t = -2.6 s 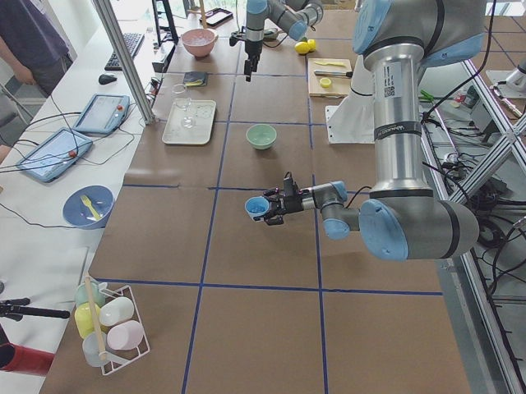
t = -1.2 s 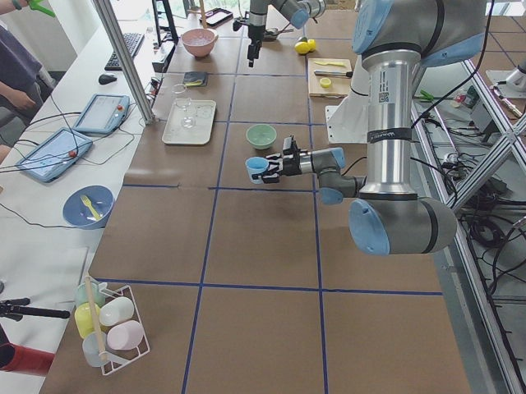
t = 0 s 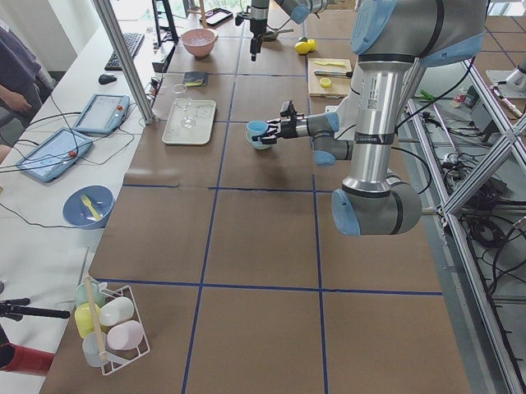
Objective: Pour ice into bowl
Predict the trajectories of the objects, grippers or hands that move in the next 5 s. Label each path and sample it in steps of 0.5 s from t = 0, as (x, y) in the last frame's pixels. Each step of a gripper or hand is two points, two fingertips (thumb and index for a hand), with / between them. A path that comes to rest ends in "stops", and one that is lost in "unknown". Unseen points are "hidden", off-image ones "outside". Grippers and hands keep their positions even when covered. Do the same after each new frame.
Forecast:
light blue cup: (257, 132) (259, 120) (259, 118) (257, 121) (256, 124) (254, 126) stops
robot's left gripper: (252, 140)/(256, 132) (254, 127)/(258, 119) (254, 124)/(259, 118) (250, 126)/(255, 124) (249, 124)/(254, 127) (246, 123)/(251, 131) (244, 123)/(249, 135) (243, 122)/(247, 136) (243, 120)/(246, 135) stops

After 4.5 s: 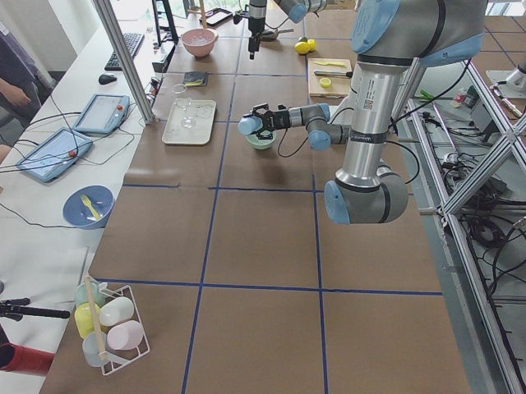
light blue cup: (250, 126) (250, 126) (250, 130) (250, 134) (250, 149) (251, 177) (252, 205) (254, 210) (256, 211) stops
hand on the left: (30, 99)/(27, 104) (33, 98)/(29, 103) outside outside outside outside outside (23, 112)/(19, 117) (27, 108)/(23, 113) (31, 104)/(28, 109) (30, 104)/(27, 109)
robot's left gripper: (243, 118)/(246, 133) (243, 118)/(246, 133) (243, 116)/(246, 131) (243, 116)/(246, 131) (244, 139)/(247, 154) (245, 168)/(248, 183) (246, 196)/(249, 210) (247, 203)/(251, 215) (249, 208)/(254, 214) (250, 210)/(256, 210) (251, 213)/(257, 206)

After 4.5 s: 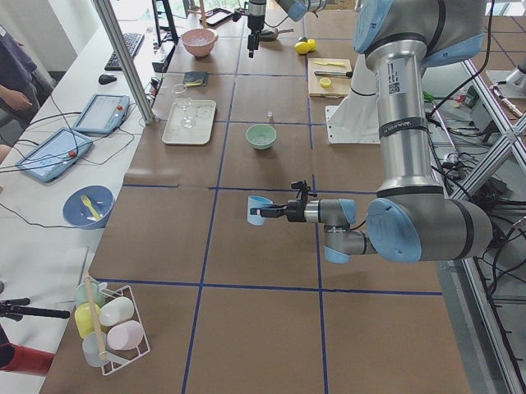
light blue cup: (259, 210) (259, 210) (259, 211) (259, 217) (259, 222) (259, 225) (260, 227) (262, 228) stops
robot's left gripper: (250, 211)/(256, 209) (251, 213)/(257, 206) (252, 218)/(257, 205) (252, 227)/(256, 212) (252, 232)/(256, 217) (253, 235)/(257, 220) (254, 237)/(258, 222) (254, 236)/(259, 222) (256, 240)/(262, 220) (258, 241)/(265, 222) (260, 245)/(268, 225)

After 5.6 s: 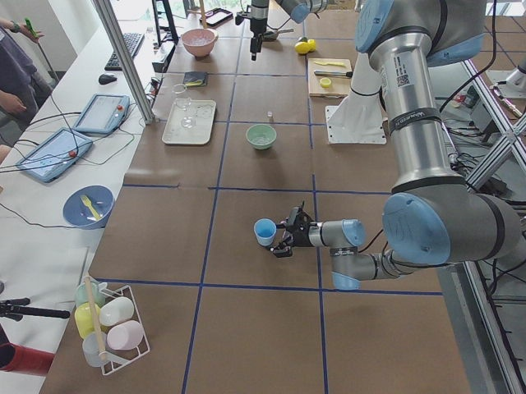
green bowl: (261, 136) (261, 136) (261, 136) (261, 136) (261, 136) (261, 136) (261, 133) (261, 126) (255, 94) (254, 71) (257, 59)
hand on the left: (26, 107)/(23, 112) (28, 105)/(25, 111) (28, 106)/(24, 111) (26, 107)/(23, 112) (26, 107)/(23, 112) (26, 107)/(23, 112) (27, 104)/(24, 109) (31, 99)/(27, 104) (44, 81)/(41, 86) (52, 72)/(48, 77) (52, 72)/(48, 78)
robot's left gripper: (265, 247)/(273, 227) (277, 245)/(287, 225) (292, 240)/(302, 219) (292, 228)/(301, 207) (292, 217)/(299, 196) (295, 215)/(303, 194) (285, 219)/(295, 198) (260, 228)/(273, 209) (221, 238)/(238, 220) (207, 238)/(222, 216) (206, 249)/(219, 223)
robot's right gripper: (255, 61)/(259, 54) (260, 70)/(264, 62) (261, 90)/(265, 80) (258, 108)/(262, 98) (259, 122)/(262, 112) (262, 131)/(265, 121) (265, 131)/(266, 129) (262, 123)/(262, 122) (256, 91)/(256, 91) (251, 57)/(251, 57) (252, 40)/(252, 40)

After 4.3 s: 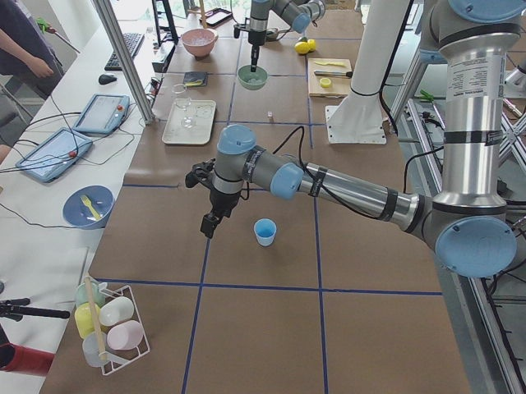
green bowl: (252, 77) (256, 65) (259, 53) (262, 48) (264, 50) stops
robot's left gripper: (209, 236)/(226, 217) (207, 245)/(220, 221) (205, 249)/(218, 223) (205, 249)/(217, 223) (204, 249)/(217, 223) (204, 249)/(217, 223) (205, 251)/(217, 225) (205, 253)/(217, 227) (206, 254)/(217, 228) (210, 264)/(220, 237) (217, 277)/(223, 248)
robot's right gripper: (254, 71)/(254, 70) (250, 47)/(250, 47) (257, 39)/(257, 39) (264, 44)/(264, 44) (267, 47)/(268, 46) (266, 47)/(266, 45) (260, 38)/(261, 33) (256, 21)/(256, 14) (262, 6)/outside outside outside

